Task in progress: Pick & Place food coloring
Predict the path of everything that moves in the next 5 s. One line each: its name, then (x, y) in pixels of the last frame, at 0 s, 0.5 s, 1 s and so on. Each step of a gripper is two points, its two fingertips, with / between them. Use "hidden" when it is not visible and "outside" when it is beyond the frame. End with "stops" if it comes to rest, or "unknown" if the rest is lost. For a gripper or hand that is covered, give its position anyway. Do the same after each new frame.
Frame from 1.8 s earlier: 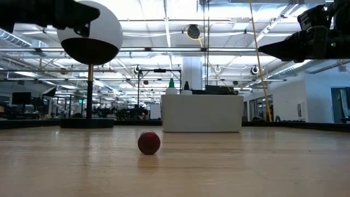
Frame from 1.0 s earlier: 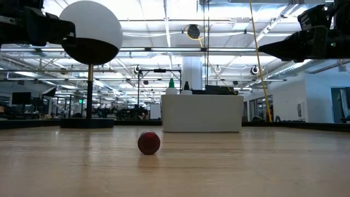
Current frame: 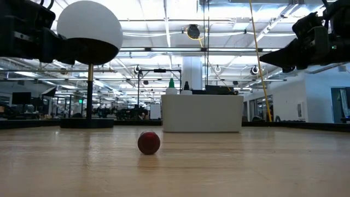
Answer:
robot's left gripper: (88, 49)/(86, 49) (89, 50)/(87, 48) (89, 49)/(87, 48) (89, 49)/(87, 48) (89, 50)/(87, 48) (89, 50)/(87, 48) (89, 49)/(87, 48) (86, 56)/(83, 54) stops
robot's right gripper: (262, 59)/(262, 59) (261, 47)/(261, 47) (233, 46)/(233, 46) (193, 35)/(193, 35) (172, 37)/(172, 37) (142, 27)/(142, 27) (116, 27)/(116, 27) (79, 47)/(89, 57) (130, 77)/(150, 88) (120, 69)/(150, 87) (134, 82)/(169, 102)

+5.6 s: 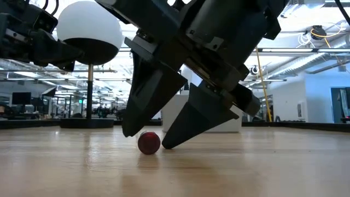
red food coloring bottle: (149, 142) (152, 141) (142, 136) (123, 118) (124, 85) (125, 52) hidden hidden hidden (126, 0) (126, 2)
robot's left gripper: (84, 55)/(81, 53) (84, 55)/(81, 53) (84, 55)/(81, 53) (71, 48)/(67, 46) (57, 35)/(51, 33) (77, 25)/(71, 24) (88, 15)/(71, 28) outside/(102, 2) outside/(117, 8) outside/(119, 5) outside/(125, 1)
robot's right gripper: (136, 123)/(173, 136) (155, 133)/(171, 136) (152, 128)/(160, 129) (133, 97)/(139, 98) (134, 33)/(139, 36) (132, 25)/(136, 28) (136, 10)/(137, 17) outside outside outside outside

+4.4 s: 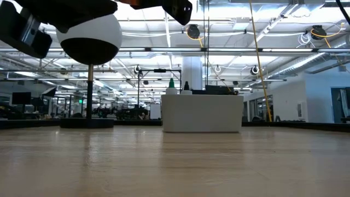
robot's left gripper: outside/(119, 5) outside/(125, 0) outside/(125, 0) outside/(121, 5) outside outside outside outside outside outside outside
robot's right gripper: outside outside outside outside outside outside outside/(150, 2) (184, 9)/(191, 1) outside outside outside

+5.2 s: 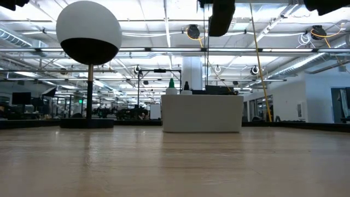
red food coloring bottle: hidden hidden hidden hidden hidden hidden (190, 0) (213, 44) (216, 80) (225, 83) hidden
robot's left gripper: outside outside outside outside outside outside outside (218, 46)/(218, 46) (217, 83)/(216, 84) (222, 89)/(222, 90) (218, 100)/(218, 101)

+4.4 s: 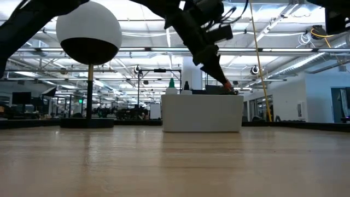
robot's left gripper: (224, 82)/(224, 83) (219, 99)/(219, 100) (223, 97)/(223, 98) (222, 111)/(222, 112) (225, 113)/(224, 114) (229, 110)/(228, 113) (223, 32)/(222, 32) outside outside outside outside

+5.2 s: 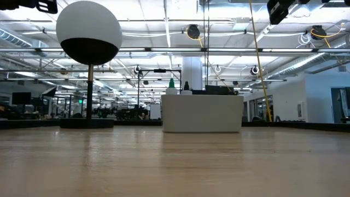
robot's left gripper: outside outside (66, 1)/(66, 1) (66, 19)/(66, 19) (73, 25)/(73, 25) (73, 18)/(73, 18) (79, 43)/(79, 43) (77, 41)/(77, 41) stops
robot's right gripper: outside (266, 2)/(266, 2) (275, 16)/(275, 16) (271, 39)/(271, 39) (277, 18)/(277, 18) (281, 21)/(281, 21) (275, 46)/(275, 46) (275, 48)/(275, 48) stops

